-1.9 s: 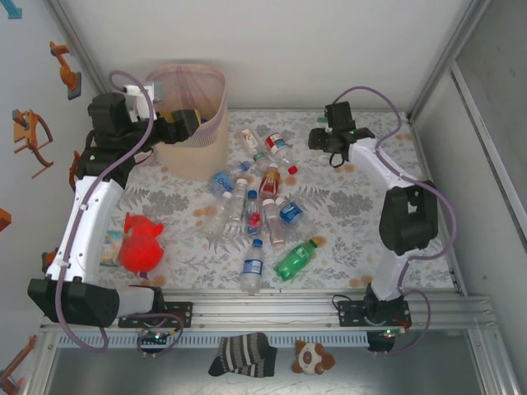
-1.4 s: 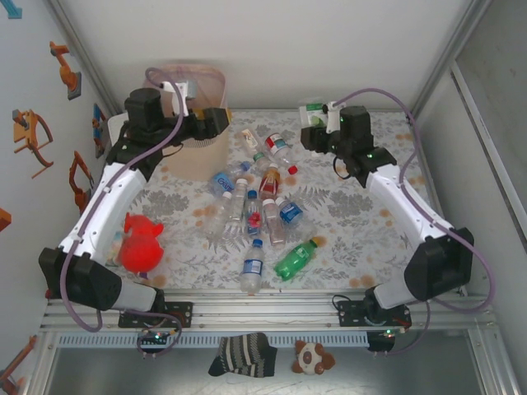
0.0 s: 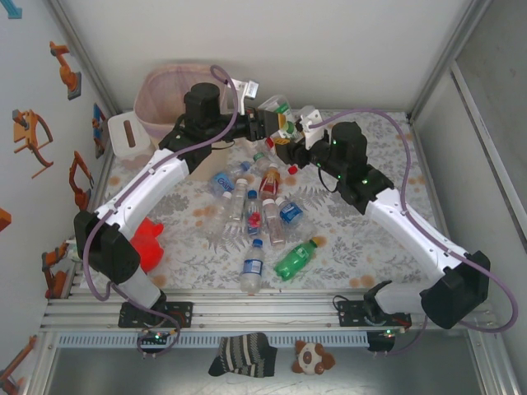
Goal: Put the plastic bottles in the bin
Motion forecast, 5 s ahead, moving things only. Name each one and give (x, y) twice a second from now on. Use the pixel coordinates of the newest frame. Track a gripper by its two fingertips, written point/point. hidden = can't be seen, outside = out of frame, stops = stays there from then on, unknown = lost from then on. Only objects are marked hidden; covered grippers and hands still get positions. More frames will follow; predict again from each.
clear bottle with green-and-white label and white cap: (284, 121) (249, 108) (214, 96) (184, 91) (169, 95) hidden hidden hidden (187, 119) stops
robot's left gripper: (275, 113)/(282, 115) (272, 113)/(278, 114) (210, 86)/(218, 86) (165, 82)/(176, 81) (153, 92)/(166, 92) (162, 109)/(173, 110) (166, 114)/(177, 115) (163, 114)/(182, 115) (163, 109)/(184, 110) (160, 98)/(182, 98) (162, 109)/(184, 107)
robot's right gripper: (277, 138)/(293, 126) (275, 139)/(293, 126) (283, 137)/(302, 124) (284, 141)/(303, 128) (286, 143)/(304, 130) (287, 143)/(305, 131) (287, 143)/(305, 130) (287, 144)/(305, 132) (287, 145)/(305, 132) (287, 146)/(306, 134) (289, 157)/(306, 146)

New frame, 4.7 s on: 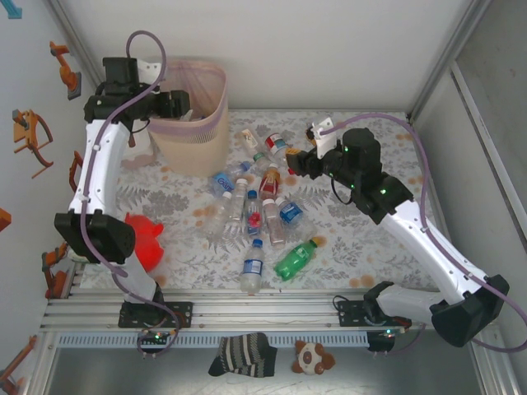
clear bottle with blue label and white cap: (295, 216) (295, 216) (295, 216) (295, 216) (295, 216) (295, 210) (294, 196) (289, 166) (285, 137) (278, 124) (271, 121)
robot's left gripper: (161, 100)/(183, 100) (164, 117)/(185, 115) (187, 144)/(207, 144) (188, 151)/(209, 150) (188, 154)/(209, 152) (200, 154)/(220, 153) (209, 145)/(228, 145) (220, 134)/(237, 136) (232, 116)/(243, 126) (253, 118)/(258, 135) (272, 121)/(274, 138)
robot's right gripper: (288, 149)/(306, 138) (290, 162)/(307, 153) (294, 185)/(310, 177) (291, 209)/(306, 203) (287, 218)/(304, 211) (285, 209)/(304, 201) (289, 203)/(304, 196) (286, 177)/(303, 172) (276, 127)/(293, 122) (271, 106)/(283, 100) (260, 114)/(268, 105)

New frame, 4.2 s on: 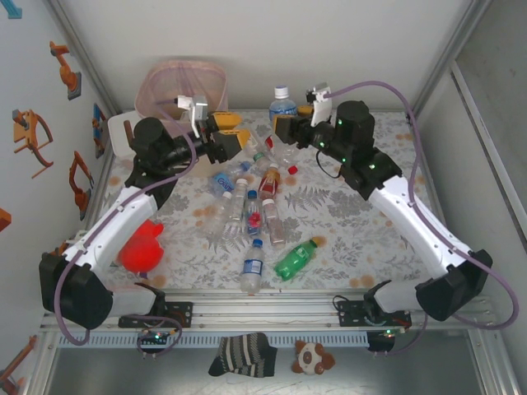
clear bottle with blue label and white cap: (283, 125) (275, 122) (267, 120) (254, 109) (216, 83) (195, 81) (198, 89) (196, 107) (201, 115) stops
robot's left gripper: (238, 115)/(247, 129) (261, 118)/(265, 136) (272, 123)/(274, 136) (265, 115)/(268, 126) (214, 75)/(226, 80) (192, 91)/(205, 90) (200, 107)/(212, 106) (199, 121)/(215, 120) (194, 106)/(211, 105) (184, 100)/(203, 100) (181, 109)/(200, 108)
robot's right gripper: (276, 116)/(291, 112) (268, 106)/(279, 99) (259, 114)/(267, 106) (262, 117)/(277, 107) (278, 121)/(296, 109) (282, 125)/(301, 114) (285, 128)/(306, 116) (285, 129)/(305, 118) (288, 128)/(310, 119) (283, 136)/(304, 128) (287, 156)/(304, 151)

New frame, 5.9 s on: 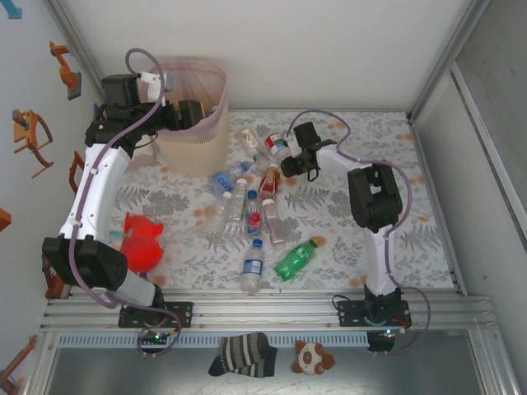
clear bottle with red label and red cap: (281, 151) (282, 148) (283, 138) (274, 147) (261, 157) (259, 159) (258, 162) (257, 163) (250, 154) (220, 114) (193, 91)
robot's left gripper: (181, 107)/(200, 107) (181, 107)/(200, 107) (182, 105)/(202, 107) (195, 113)/(214, 122) (231, 137)/(246, 154) (247, 161)/(255, 175) (249, 162)/(256, 175) (252, 164)/(256, 173) (244, 158)/(250, 167) (211, 115)/(223, 122) (171, 78)/(187, 80)
robot's right gripper: (287, 170)/(299, 166) (289, 170)/(297, 168) (300, 157)/(307, 153) (300, 158)/(303, 149) (289, 153)/(288, 143) (285, 155)/(283, 146) (285, 155)/(282, 146) (286, 155)/(283, 145) (293, 158)/(291, 140) (298, 166)/(299, 147) (296, 174)/(297, 155)

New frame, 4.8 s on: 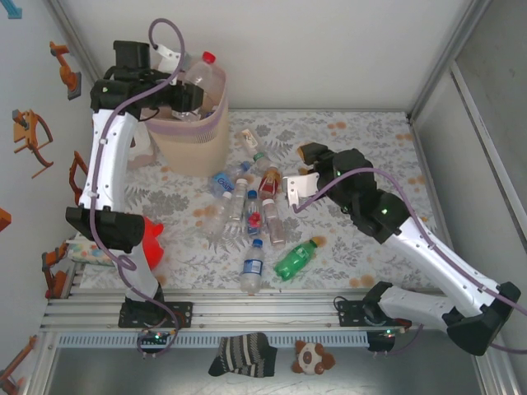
clear bottle with red label and red cap: (194, 87) (191, 96) (187, 105) (183, 114) (176, 115) (170, 116) stops
robot's left gripper: (184, 89)/(199, 93) (162, 79)/(178, 80) (165, 99)/(179, 100) (169, 119)/(185, 119) (167, 117)/(189, 118) (162, 99)/(186, 98) (164, 105)/(187, 103) (166, 110)/(189, 108) (167, 111)/(189, 110) stops
robot's right gripper: (299, 169)/(300, 150) (293, 182)/(292, 163) (294, 188)/(293, 170) (295, 189)/(293, 171) (291, 185)/(292, 166) (283, 178)/(296, 164) (296, 196)/(312, 196) (306, 230)/(325, 239) (300, 239)/(319, 250) (293, 246)/(311, 257) (297, 243)/(312, 252)

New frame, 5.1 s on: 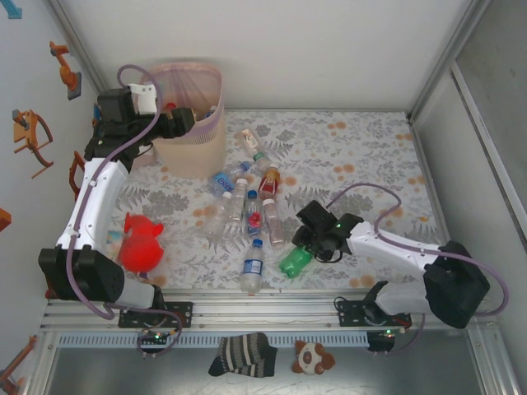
green bottle with yellow cap: (300, 255) (308, 226) (307, 186) (294, 169) (285, 159) (281, 160) (282, 160) (273, 149) (230, 107) (199, 84) (186, 87)
robot's left gripper: (168, 114)/(189, 112) (186, 115)/(206, 115) (212, 118)/(227, 127) (249, 132)/(255, 156) (279, 152)/(277, 181) (291, 165)/(287, 186) (292, 166)/(288, 185) (280, 151)/(280, 169) (232, 108)/(243, 121) (185, 91)/(201, 96) (170, 90)/(185, 91)
robot's right gripper: (300, 242)/(314, 251) (306, 208)/(322, 214) (301, 169)/(319, 167) (280, 152)/(297, 140) (267, 157)/(279, 136) (265, 160)/(276, 138) (266, 162)/(279, 136) (282, 168)/(300, 133) (287, 168)/(307, 134) (286, 168)/(307, 134) (292, 169)/(312, 136)

